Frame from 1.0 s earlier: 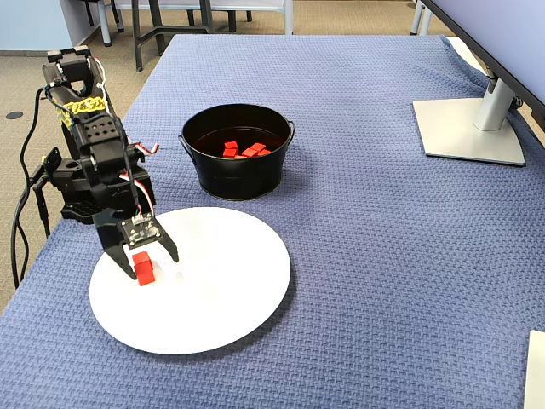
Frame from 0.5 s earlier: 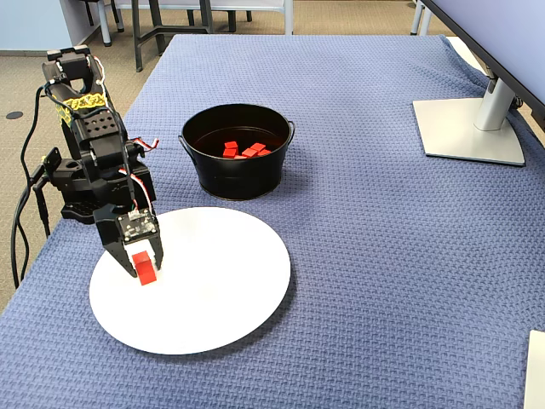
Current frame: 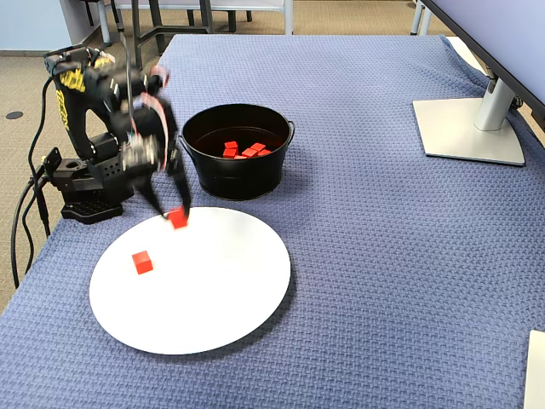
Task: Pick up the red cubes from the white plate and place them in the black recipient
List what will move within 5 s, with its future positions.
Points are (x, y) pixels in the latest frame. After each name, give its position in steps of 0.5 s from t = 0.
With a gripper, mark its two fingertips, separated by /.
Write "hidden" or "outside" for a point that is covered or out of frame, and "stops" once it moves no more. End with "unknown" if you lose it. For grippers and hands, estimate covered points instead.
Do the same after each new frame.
red cube: (178, 218) (235, 140) hidden hidden hidden hidden hidden hidden hidden hidden hidden
red cube: (141, 262) (141, 262) (141, 262) (141, 262) (141, 262) (141, 262) (142, 260) (171, 227) (211, 181) hidden (244, 152)
gripper: (170, 223)/(173, 222) (230, 143)/(232, 142) (221, 142)/(257, 122) (158, 253)/(199, 235) (140, 274)/(180, 258) (136, 276)/(173, 261) (136, 275)/(148, 270) (159, 244)/(162, 243) (240, 150)/(243, 149) (236, 136)/(267, 114) (188, 189)/(196, 187)

